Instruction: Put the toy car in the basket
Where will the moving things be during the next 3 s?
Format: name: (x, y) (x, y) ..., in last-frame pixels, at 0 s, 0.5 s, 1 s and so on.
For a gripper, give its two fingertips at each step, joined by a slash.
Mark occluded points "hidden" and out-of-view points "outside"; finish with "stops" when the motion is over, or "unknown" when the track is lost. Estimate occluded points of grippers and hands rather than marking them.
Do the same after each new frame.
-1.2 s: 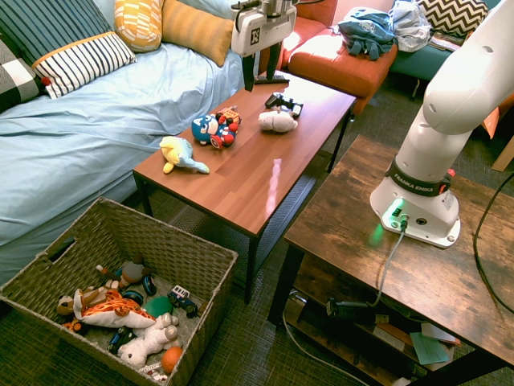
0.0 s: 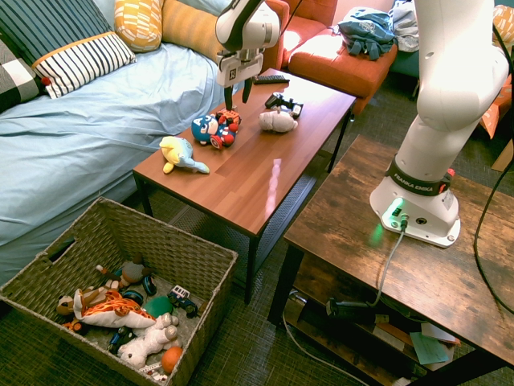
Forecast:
orange toy car: (229, 117) (229, 117) (229, 118) (215, 119) (200, 120) (169, 247) (159, 299)
robot gripper: (229, 110)/(244, 103) (222, 120)/(238, 113) (224, 121)/(236, 115) (213, 126)/(222, 117) (199, 131)/(207, 119) (166, 258)/(175, 240) (132, 249)/(147, 222)

